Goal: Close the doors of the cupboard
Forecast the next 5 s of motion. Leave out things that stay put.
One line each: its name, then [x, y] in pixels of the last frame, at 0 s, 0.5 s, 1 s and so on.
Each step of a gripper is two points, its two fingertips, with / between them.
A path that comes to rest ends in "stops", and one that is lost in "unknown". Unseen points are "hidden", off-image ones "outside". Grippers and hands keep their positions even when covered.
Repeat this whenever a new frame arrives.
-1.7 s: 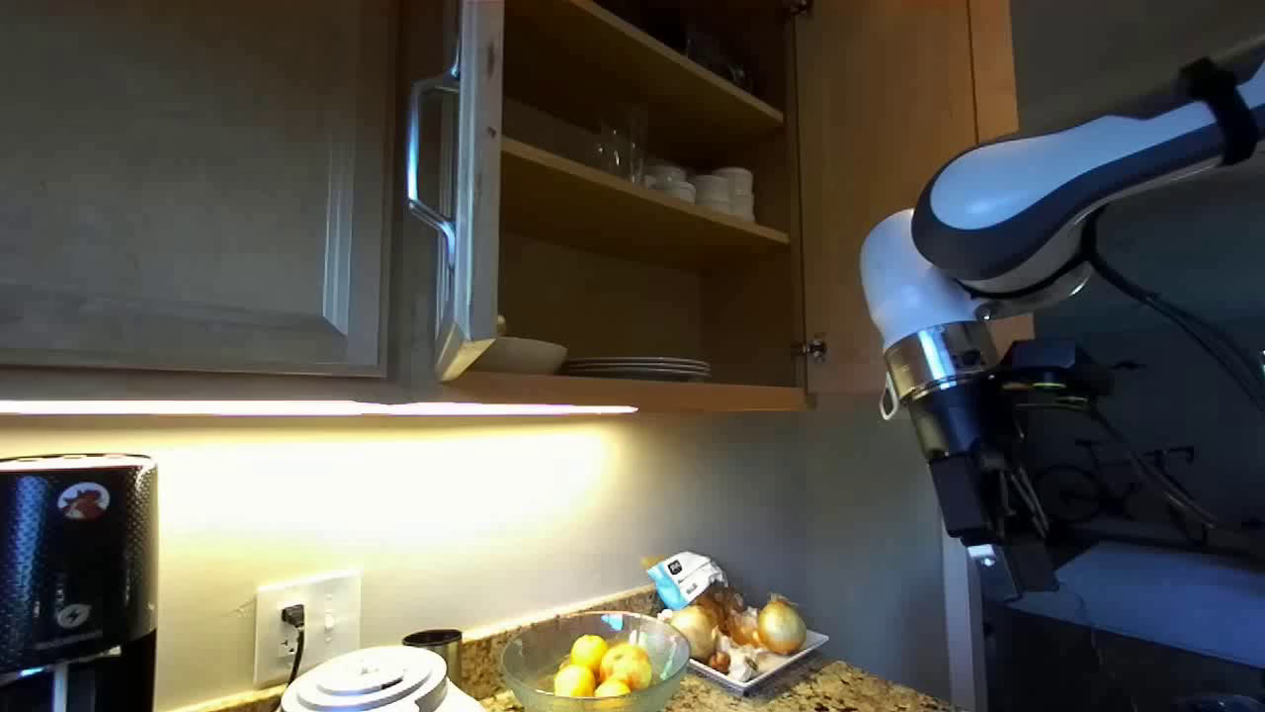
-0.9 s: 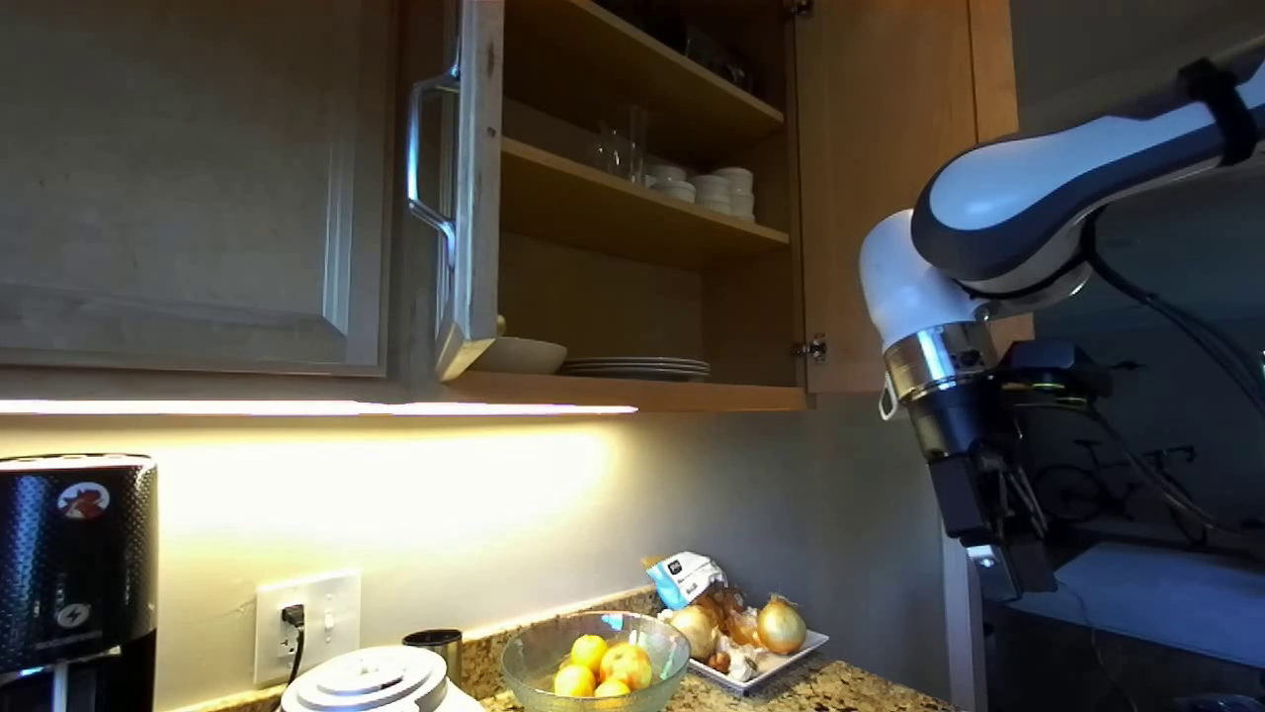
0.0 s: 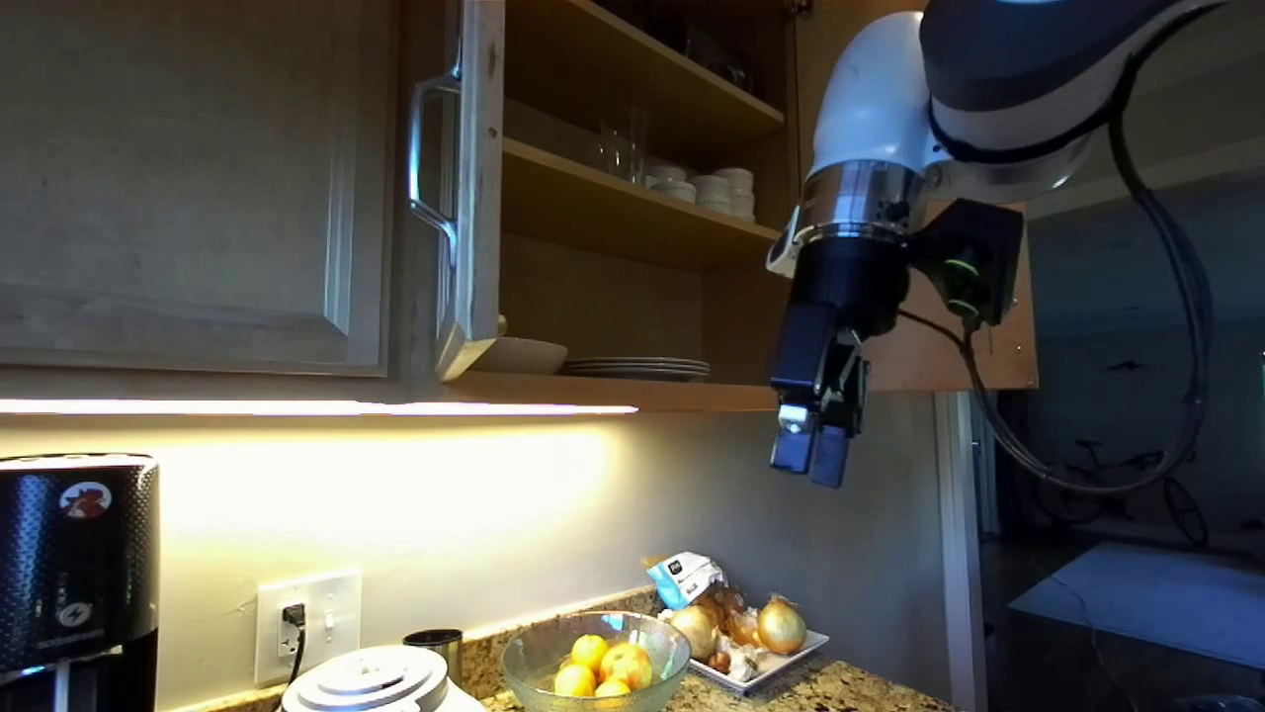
wooden cupboard door with metal handle: [467, 182] [467, 182] [467, 182] [467, 182] [467, 182] [467, 182] [467, 182] [467, 182] [467, 182] [489, 183] [511, 183]
gripper: [820, 484]/[787, 473] [709, 441]/[666, 415] [670, 387]/[621, 311] [593, 321]/[526, 216] [568, 295]/[490, 202] [573, 298]/[492, 216] [574, 302]/[490, 218] [573, 300]/[489, 215] [553, 235]/[456, 124] [534, 244]/[426, 185] [528, 256]/[414, 204]

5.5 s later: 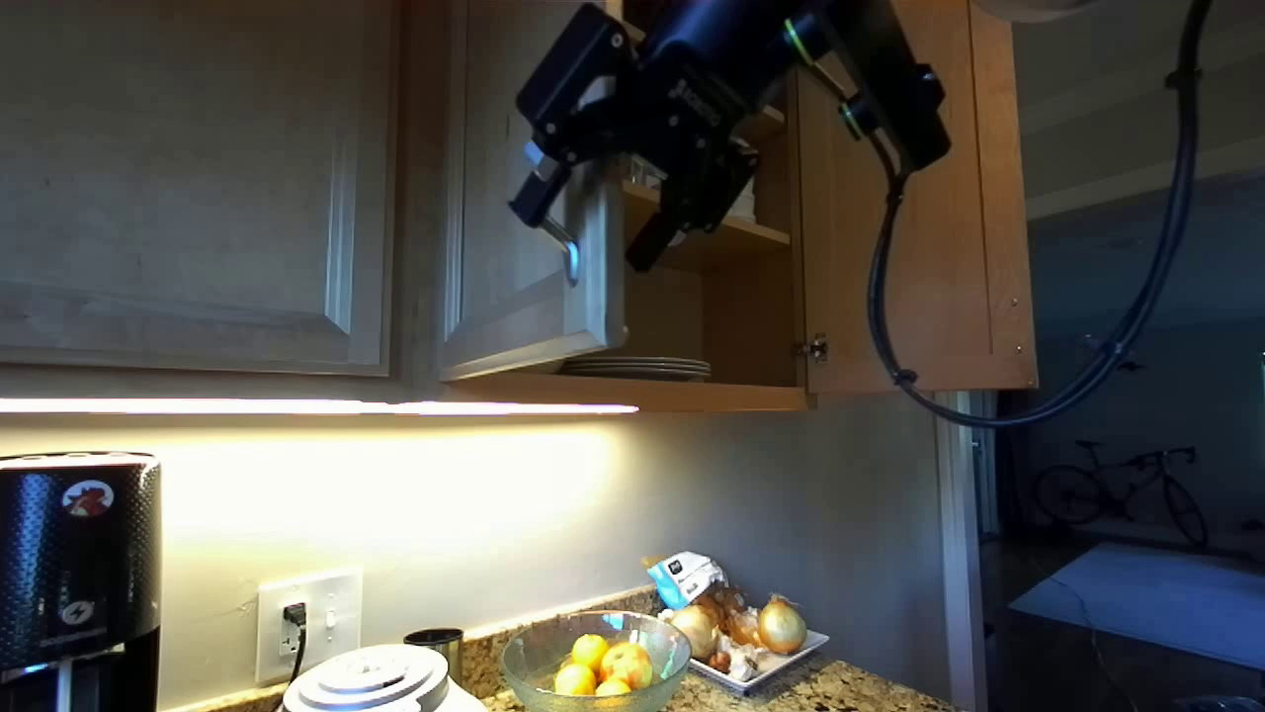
wooden cupboard door with metal handle: [532, 184] [590, 189] [606, 190] [607, 190] [607, 190] [607, 190] [602, 191] [583, 192] [569, 192] stops
gripper: [628, 260]/[527, 216] [755, 269]/[674, 238] [790, 298]/[713, 272] [825, 325]/[745, 309] [826, 362]/[740, 343] [715, 355]/[663, 334] [661, 351]/[652, 347] [630, 349]/[628, 348] [584, 354]/[568, 344] [620, 408]/[563, 372] [745, 451]/[664, 414]

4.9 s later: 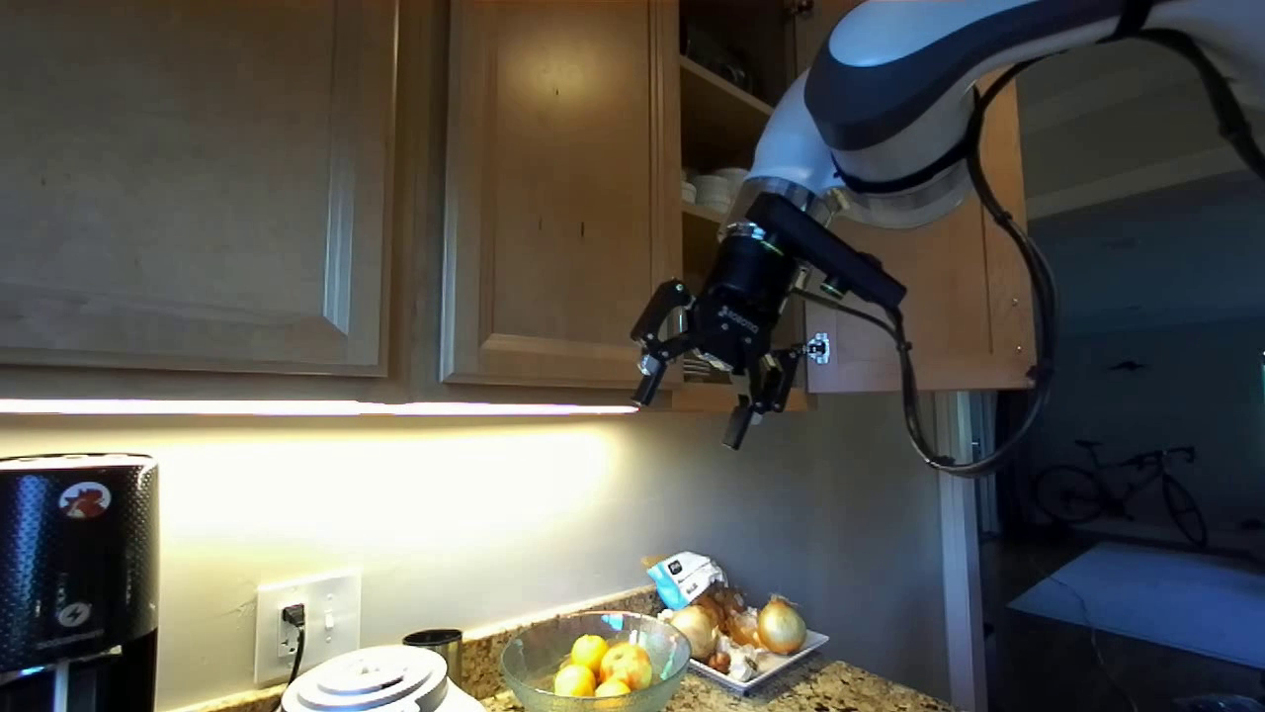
gripper: [725, 446]/[645, 408] [742, 456]/[660, 419] [765, 454]/[686, 422] [899, 424]/[838, 410] [960, 401]/[916, 396] [958, 399]/[915, 394] [986, 392]/[946, 394] [1021, 355]/[986, 363] [1058, 330]/[1020, 339] [1066, 327]/[1026, 338] [1050, 338]/[1011, 351]

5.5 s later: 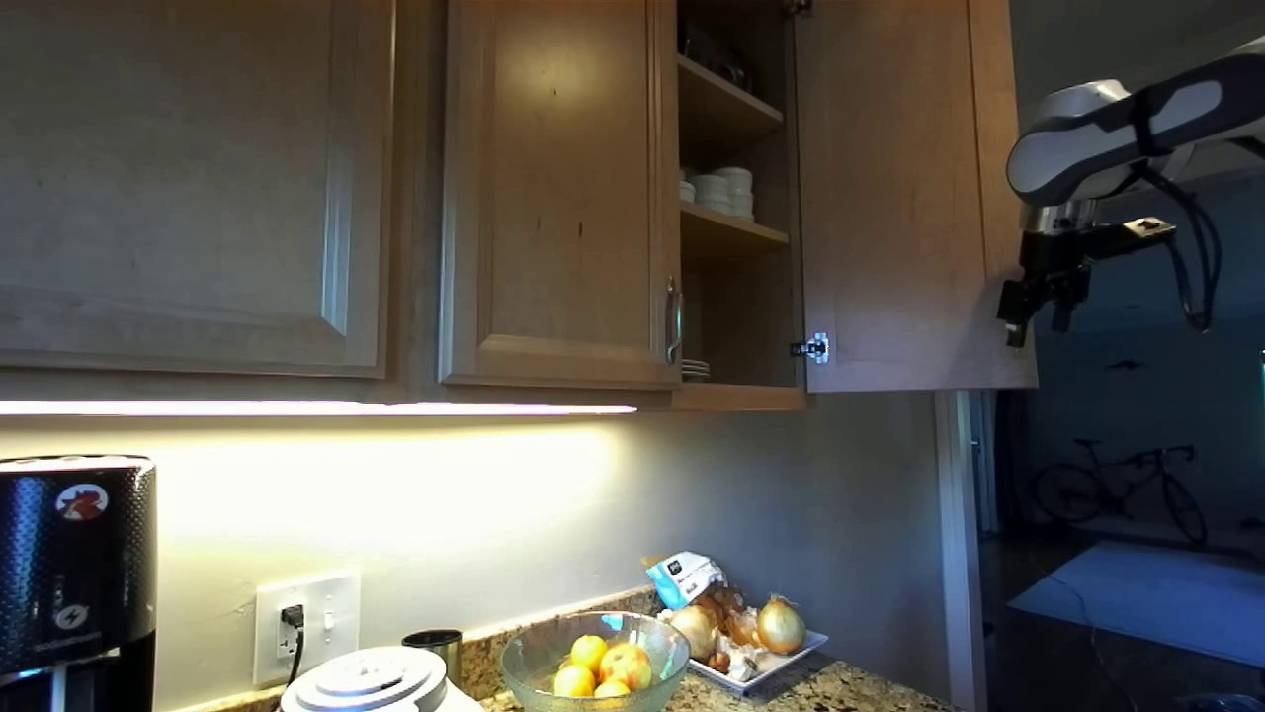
wooden cupboard door with metal handle: [913, 196] [913, 196] [913, 196] [913, 196] [913, 196] [913, 196] [913, 196] [912, 196] [906, 196] [856, 195] [798, 194]
gripper: [1058, 330]/[1018, 344] [1068, 332]/[1034, 348] [1066, 333]/[1032, 348] [1091, 320]/[1061, 338] [1086, 330]/[1068, 344] [1054, 339]/[1043, 349] [1040, 341]/[1035, 347] [1029, 339]/[1034, 345] [1005, 328]/[1023, 330] [902, 312]/[930, 313] [871, 319]/[897, 326]

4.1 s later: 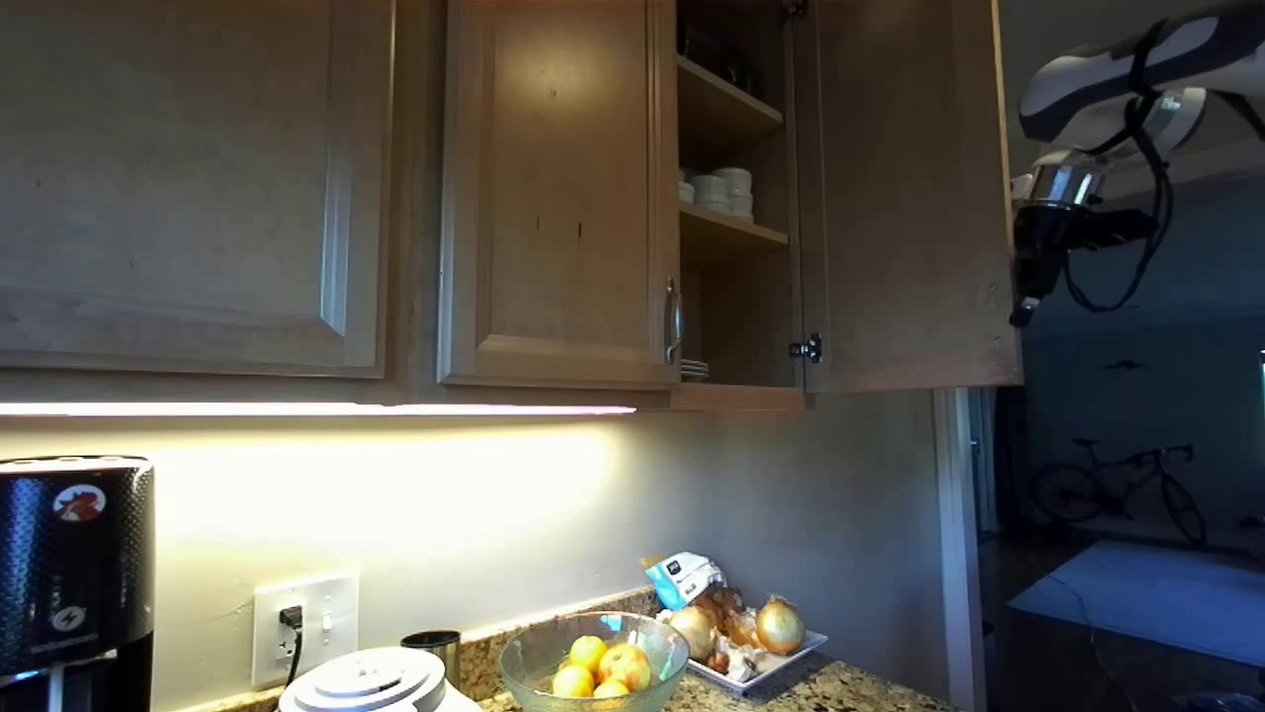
wooden cupboard door with metal handle: [905, 196] [848, 195] [790, 194] [781, 194] [777, 194] [772, 194] [767, 194] [762, 194] [756, 195] stops
gripper: [997, 325]/[1017, 327] [888, 311]/[917, 313] [877, 322]/[902, 329] [944, 354]/[961, 365] [961, 396]/[960, 408] [918, 397]/[906, 407] [917, 395]/[905, 405] [900, 405]/[873, 402] [896, 371]/[870, 361] [876, 372]/[852, 362] [856, 436]/[835, 430]

